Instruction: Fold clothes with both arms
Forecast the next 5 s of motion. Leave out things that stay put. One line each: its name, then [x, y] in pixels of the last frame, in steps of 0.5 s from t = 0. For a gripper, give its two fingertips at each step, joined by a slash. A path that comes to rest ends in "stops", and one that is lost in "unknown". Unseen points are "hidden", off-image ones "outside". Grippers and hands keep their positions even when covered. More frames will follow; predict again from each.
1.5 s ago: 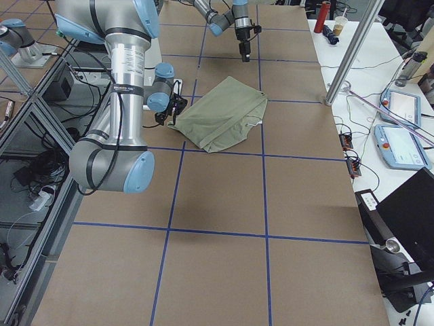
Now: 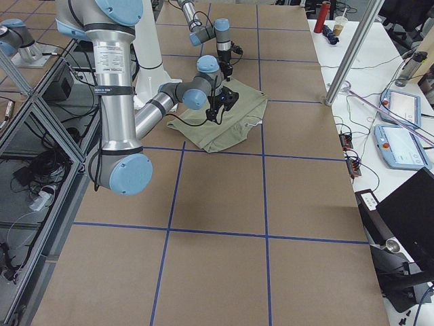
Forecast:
olive green shirt: [222, 114] [232, 109] [242, 104] [252, 99] stops
robot's left gripper: [225, 80]/[229, 82] [234, 77]/[235, 78] [268, 73]/[268, 73] [289, 76]/[289, 76] [282, 67]/[286, 68] [274, 57]/[277, 57] [272, 55]/[275, 56] stops
robot's right gripper: [226, 109]/[216, 122] [226, 109]/[216, 122] [226, 110]/[216, 122] [227, 109]/[217, 122] [230, 102]/[220, 114] [224, 92]/[218, 103] [217, 91]/[216, 100] [211, 95]/[214, 103] [207, 100]/[210, 107] [205, 107]/[209, 113] [203, 113]/[208, 119]

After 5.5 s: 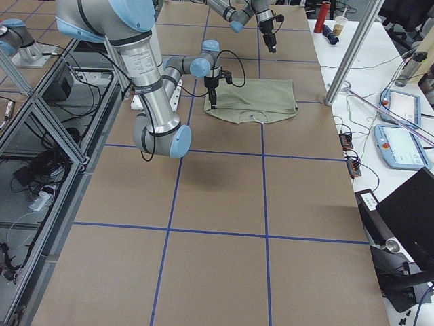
robot's right gripper: [209, 102]/[212, 110] [217, 98]/[217, 107] [219, 102]/[219, 108] [220, 104]/[219, 109] [219, 107]/[219, 109] [218, 108]/[218, 109] [215, 112]/[215, 112] [215, 111]/[215, 113] [216, 106]/[213, 114] stops

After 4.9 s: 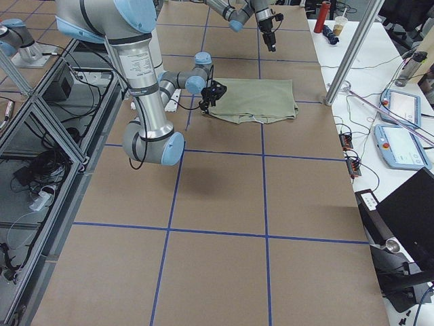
robot's left gripper: [270, 53]/[274, 53] [270, 52]/[274, 53] [270, 52]/[274, 53] [270, 52]/[273, 52] [269, 52]/[273, 52] [266, 53]/[270, 53] [246, 62]/[251, 61] [225, 72]/[229, 72] [210, 79]/[215, 81] [204, 81]/[209, 83] [200, 81]/[205, 84]

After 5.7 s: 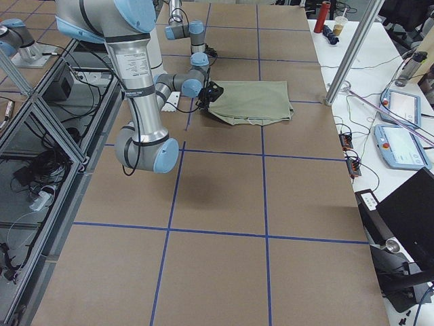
robot's left gripper: [200, 82]/[204, 84] [201, 83]/[202, 83] [198, 77]/[198, 77] [186, 68]/[186, 68] [210, 59]/[210, 59] [235, 64]/[235, 64] [250, 67]/[251, 67] [255, 66]/[255, 66] [261, 69]/[262, 69] [266, 65]/[269, 66] [265, 59]/[268, 60]
robot's right gripper: [207, 109]/[207, 110] [207, 110]/[207, 111] [207, 108]/[206, 109] [204, 101]/[203, 101] [222, 93]/[221, 94] [242, 97]/[242, 97] [257, 100]/[256, 101] [263, 103]/[262, 104] [271, 101]/[267, 107] [279, 92]/[271, 104] [270, 94]/[263, 106]

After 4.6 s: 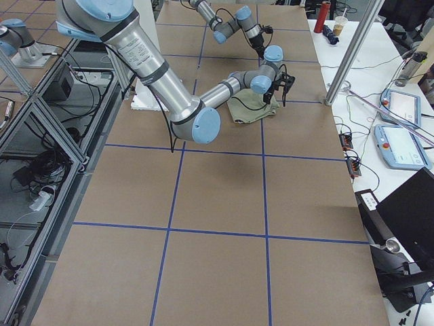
robot's left gripper: [266, 64]/[269, 66] [264, 56]/[266, 57] [265, 41]/[264, 43] [273, 18]/[270, 24] [270, 5]/[265, 12] [262, 7]/[258, 12] outside/[257, 3] outside outside/[254, 0] stops
robot's right gripper: [277, 91]/[269, 103] [270, 97]/[263, 110] [279, 123]/[276, 138] [284, 157]/[286, 175] [269, 184]/[272, 204] [262, 189]/[264, 210] [255, 195]/[256, 216] [255, 194]/[256, 215] [255, 194]/[256, 215] [256, 198]/[256, 220] [258, 201]/[257, 223]

